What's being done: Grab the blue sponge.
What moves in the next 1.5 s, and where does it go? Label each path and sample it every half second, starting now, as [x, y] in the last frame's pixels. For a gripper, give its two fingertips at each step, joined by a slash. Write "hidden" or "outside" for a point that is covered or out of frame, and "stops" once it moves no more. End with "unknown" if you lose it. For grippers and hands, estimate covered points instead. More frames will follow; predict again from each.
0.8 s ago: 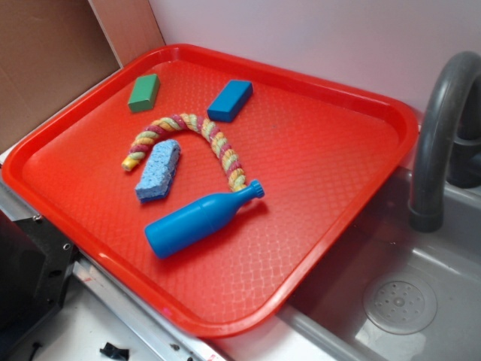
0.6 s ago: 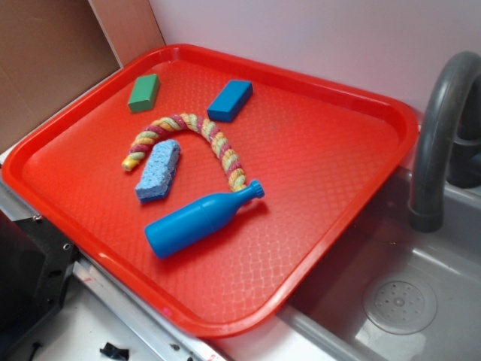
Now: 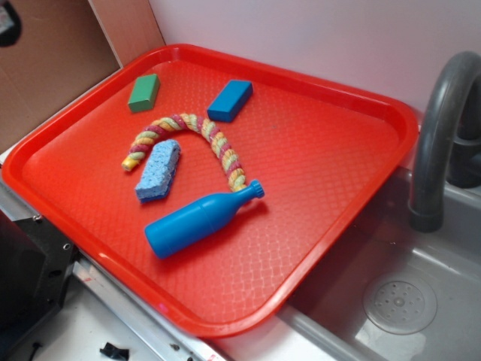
robot's right gripper: outside/[11, 35] [45, 92]/[106, 78] [105, 139]/[165, 130] [136, 170]/[192, 168]

